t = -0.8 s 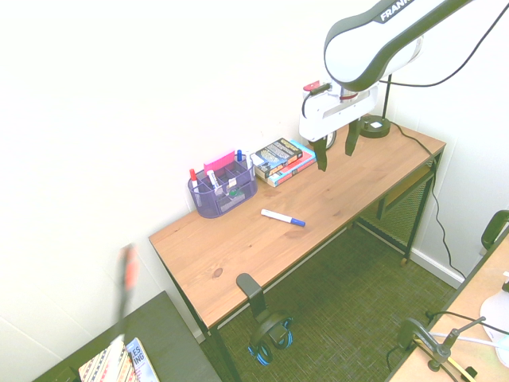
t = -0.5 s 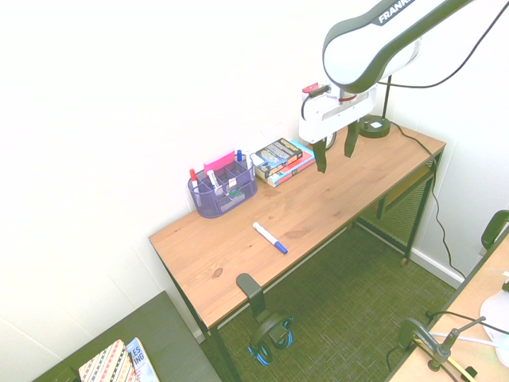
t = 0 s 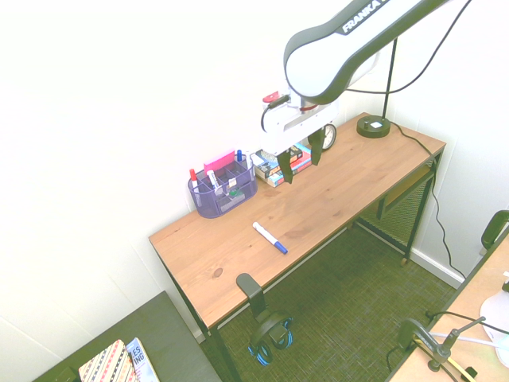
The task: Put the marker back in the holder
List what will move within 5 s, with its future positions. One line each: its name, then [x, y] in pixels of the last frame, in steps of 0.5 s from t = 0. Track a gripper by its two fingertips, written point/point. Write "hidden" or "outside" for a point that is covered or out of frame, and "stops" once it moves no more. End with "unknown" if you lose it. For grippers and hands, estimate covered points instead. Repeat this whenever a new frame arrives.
white marker with blue cap: [270, 238] [270, 238] [270, 238] [270, 238] [270, 238] [270, 238] [271, 237] [276, 234] [269, 219] [223, 185] [199, 162]
robot gripper: [289, 183]/[315, 165] [257, 208]/[282, 190] [255, 225]/[278, 207] [253, 234]/[274, 216] [253, 240]/[271, 223] [255, 238]/[271, 224] [260, 234]/[269, 227] [262, 232]/[266, 228] [255, 214]/[260, 210] [208, 173]/[215, 170] [192, 150]/[199, 147]

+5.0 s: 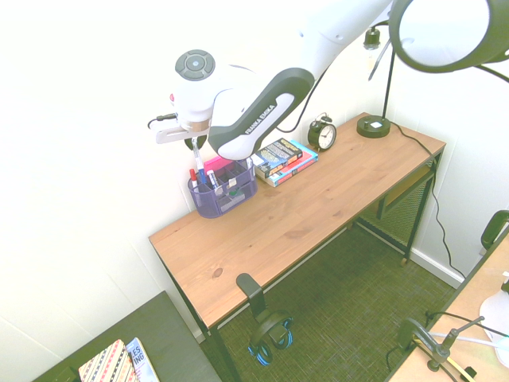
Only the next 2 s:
white marker with blue cap: [199, 162] [198, 167] [196, 171] [196, 173] [200, 197]
robot gripper: [192, 150]/[199, 147] [192, 153]/[199, 150] [190, 158]/[198, 155] [189, 159]/[199, 156] [181, 162]/[208, 153]

